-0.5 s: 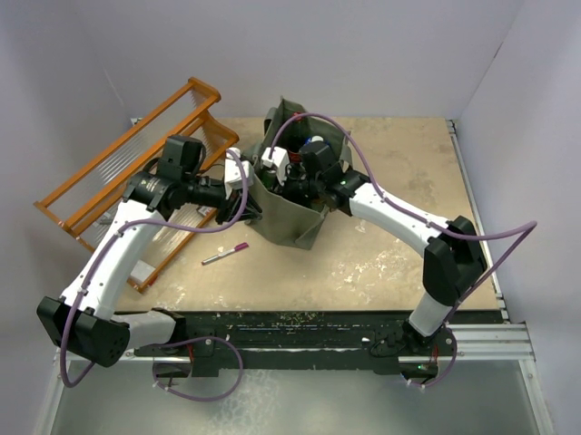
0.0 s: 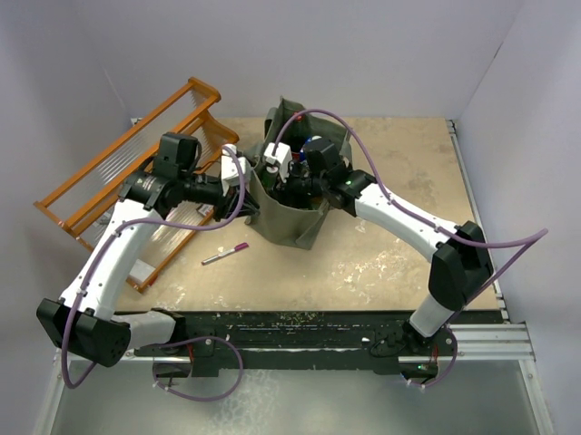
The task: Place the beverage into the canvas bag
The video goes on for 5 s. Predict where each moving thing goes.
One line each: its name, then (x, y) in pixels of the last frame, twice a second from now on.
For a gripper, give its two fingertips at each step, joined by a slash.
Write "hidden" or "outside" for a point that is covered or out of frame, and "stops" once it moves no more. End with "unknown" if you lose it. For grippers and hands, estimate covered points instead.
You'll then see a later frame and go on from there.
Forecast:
robot's left gripper: (260, 208)/(260, 211) (256, 198)/(256, 202) (253, 185)/(253, 189) (241, 165)/(244, 171) (223, 148)/(229, 155) (177, 114)/(194, 125) (146, 106)/(180, 121) (135, 109)/(173, 128) (135, 114)/(173, 132) (131, 118)/(170, 135) (133, 124)/(171, 140)
robot's right gripper: (265, 211)/(273, 194) (267, 204)/(276, 184) (271, 194)/(283, 172) (284, 163)/(302, 142) (307, 138)/(328, 120) (381, 103)/(412, 92) (413, 111)/(455, 105) (415, 110)/(459, 104) stops

